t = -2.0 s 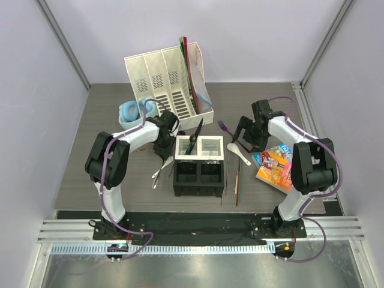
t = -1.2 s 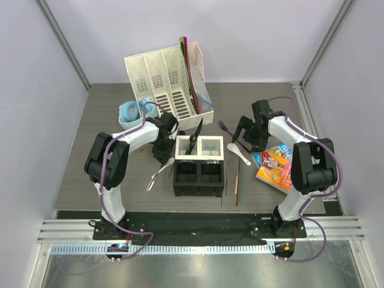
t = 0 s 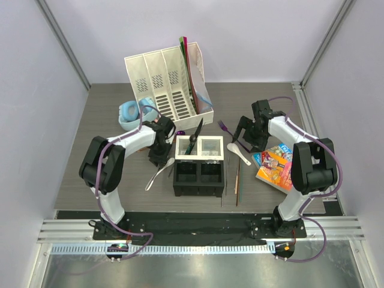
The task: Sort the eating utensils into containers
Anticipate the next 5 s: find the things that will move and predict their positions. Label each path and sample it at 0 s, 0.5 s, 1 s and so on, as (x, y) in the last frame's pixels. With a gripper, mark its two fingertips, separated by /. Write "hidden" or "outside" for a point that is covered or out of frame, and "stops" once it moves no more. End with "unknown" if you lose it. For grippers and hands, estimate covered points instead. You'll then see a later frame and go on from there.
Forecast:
silver fork: (158, 172) (158, 172) (158, 169) (159, 162) (163, 141) (183, 132) (197, 129) (211, 127) (213, 133) (215, 138) (218, 141)
robot's left gripper: (159, 166)/(162, 167) (159, 167)/(161, 168) (161, 168)/(161, 168) (161, 158)/(161, 158) (165, 133)/(165, 133) (189, 129)/(189, 129) (200, 123)/(200, 123) (215, 123)/(215, 123) (217, 135)/(217, 135) (216, 141)/(216, 141) (215, 140)/(218, 143)

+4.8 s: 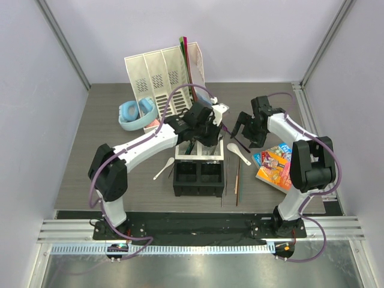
robot's left gripper: (216, 142)/(218, 143) (210, 135)/(215, 138) (169, 130)/(177, 132) (165, 148)/(172, 149) (164, 147)/(172, 147) (174, 129)/(181, 129) (186, 134)/(193, 135) (190, 137)/(197, 138) (189, 143)/(194, 144) (190, 146)/(190, 146) (189, 144)/(189, 144)
robot's right gripper: (232, 138)/(249, 147) (232, 140)/(249, 149) (232, 142)/(250, 150) (232, 142)/(250, 150) (232, 141)/(249, 150) (234, 148)/(251, 157) stops

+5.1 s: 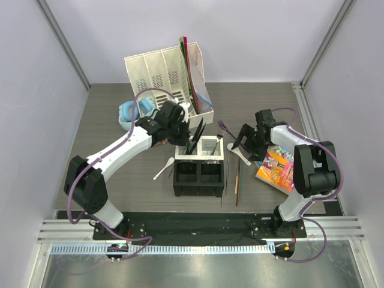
small black spoon: (188, 142) (182, 134) (181, 145) (179, 155) (180, 165) (182, 176) stops
robot's left gripper: (189, 143)/(189, 143) (183, 135)/(183, 135) (185, 154)/(185, 154) (185, 161)/(185, 161) (186, 163)/(187, 163) (174, 153)/(182, 157) (158, 158)/(166, 161) (162, 162)/(170, 164) (163, 166)/(169, 167) stops
robot's right gripper: (233, 149)/(249, 159) (234, 148)/(250, 159) (234, 149)/(250, 159) (235, 148)/(252, 158) (235, 148)/(252, 159) (233, 142)/(250, 153) (234, 144)/(250, 155) (233, 142)/(249, 153) stops

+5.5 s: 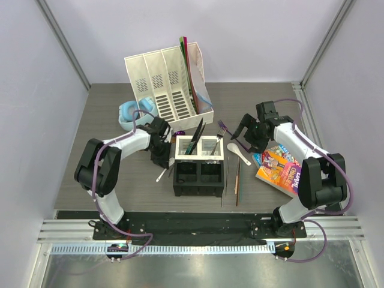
small white spoon: (166, 169) (167, 169) (161, 162) (170, 141) (183, 147) (189, 156) (188, 159) (188, 158) (192, 162) (195, 165) (195, 167)
robot's left gripper: (167, 168)/(168, 168) (169, 169)/(169, 169) (162, 161)/(162, 161) (171, 138)/(171, 138) (182, 142)/(182, 142) (190, 156)/(190, 156) (190, 156)/(190, 156) (191, 155)/(191, 155) (193, 156)/(193, 156) (196, 162)/(196, 162) (202, 166)/(202, 166)

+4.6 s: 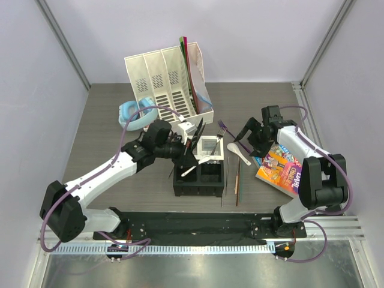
small white spoon: (196, 166) (194, 168) (192, 171) stops
copper fork: hidden hidden hidden hidden (157, 145) (157, 145) (157, 145) (158, 149) (159, 160) (159, 167) (158, 169)
robot's left gripper: (198, 163)/(198, 163) (200, 164)/(200, 164) (192, 166)/(192, 166) (175, 148)/(179, 150) (151, 148)/(161, 149) (153, 140)/(162, 142) (156, 143)/(163, 146) (162, 145)/(167, 147) (163, 157)/(164, 158) (158, 164)/(160, 165) (157, 159)/(161, 160)

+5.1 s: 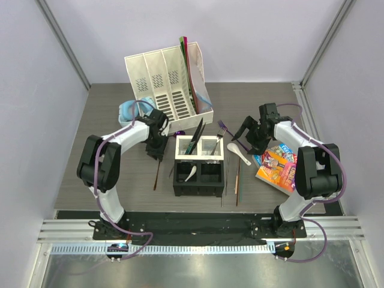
copper fork: (158, 169) (158, 169) (159, 172) (172, 152) (190, 133) (207, 125) (213, 130) (216, 139) stops
robot's left gripper: (158, 159)/(161, 160) (161, 161)/(162, 161) (162, 165)/(162, 165) (163, 142)/(163, 142) (198, 125)/(198, 125) (212, 115)/(212, 115) (218, 128)/(218, 128) (215, 134)/(218, 135) (203, 126)/(206, 128) (173, 132)/(177, 133) (154, 141)/(159, 142)
robot's right gripper: (233, 140)/(248, 153) (234, 140)/(248, 152) (234, 140)/(248, 152) (234, 140)/(248, 152) (233, 137)/(247, 150) (233, 137)/(247, 150) (232, 138)/(246, 151) (232, 138)/(246, 151) (232, 139)/(247, 151) (232, 146)/(249, 154) (229, 148)/(246, 155)

